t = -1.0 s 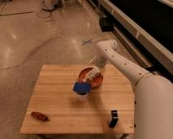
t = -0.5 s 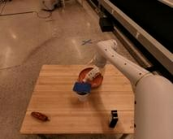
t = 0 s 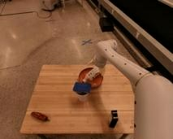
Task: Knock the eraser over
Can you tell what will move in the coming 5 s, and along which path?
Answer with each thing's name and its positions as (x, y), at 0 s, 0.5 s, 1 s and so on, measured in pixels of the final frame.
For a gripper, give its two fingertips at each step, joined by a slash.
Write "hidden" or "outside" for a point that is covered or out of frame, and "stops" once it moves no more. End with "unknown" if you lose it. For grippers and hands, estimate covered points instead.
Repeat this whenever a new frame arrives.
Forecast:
robot's right gripper: (100, 75)/(86, 66) (100, 75)/(86, 66) (100, 75)/(86, 66) (109, 74)/(96, 64) (118, 82)/(104, 70) (126, 92)/(111, 79) (133, 101)/(116, 88) (141, 106)/(121, 94) (145, 109)/(124, 100) (145, 109)/(124, 100) (144, 116)/(123, 107)

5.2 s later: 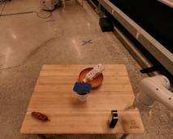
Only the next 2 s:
black eraser: (114, 119) (114, 119) (114, 119) (111, 119) (109, 119)
robot's right gripper: (145, 118)/(124, 109) (147, 121)/(125, 111) (145, 124)/(123, 114) (138, 127)/(116, 118) (131, 126)/(110, 118)

